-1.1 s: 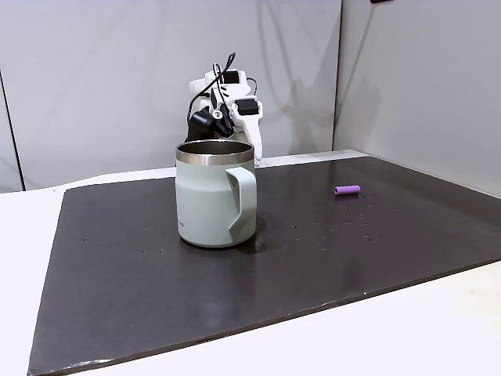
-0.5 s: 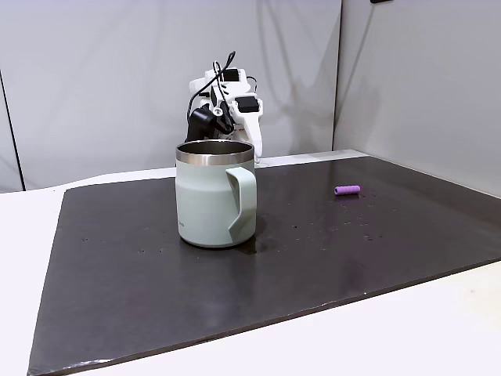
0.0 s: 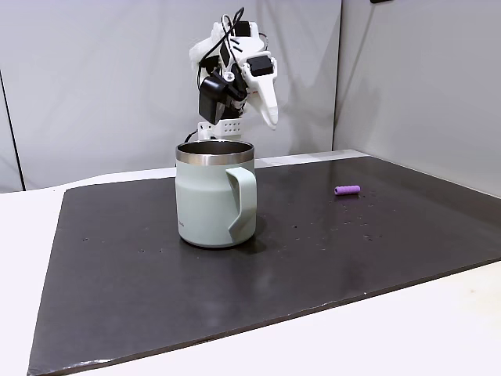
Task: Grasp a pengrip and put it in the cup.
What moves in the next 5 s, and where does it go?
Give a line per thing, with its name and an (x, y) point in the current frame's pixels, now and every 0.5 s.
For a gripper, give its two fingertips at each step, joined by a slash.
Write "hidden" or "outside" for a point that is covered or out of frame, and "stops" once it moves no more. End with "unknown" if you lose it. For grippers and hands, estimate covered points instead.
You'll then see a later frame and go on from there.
purple pen grip: (347, 190) (347, 190) (347, 190) (347, 190) (347, 190) (347, 190) (347, 191) (340, 155) (290, 112) (231, 102) hidden
white robot gripper: (275, 125)/(273, 129) (308, 115)/(306, 117) (337, 148)/(335, 148) (345, 173)/(339, 167) (354, 198)/(342, 185) (356, 203)/(346, 190) (347, 197)/(344, 191) (338, 160)/(337, 156) (287, 115)/(287, 115) (227, 105)/(228, 108) (216, 93)/(222, 117)

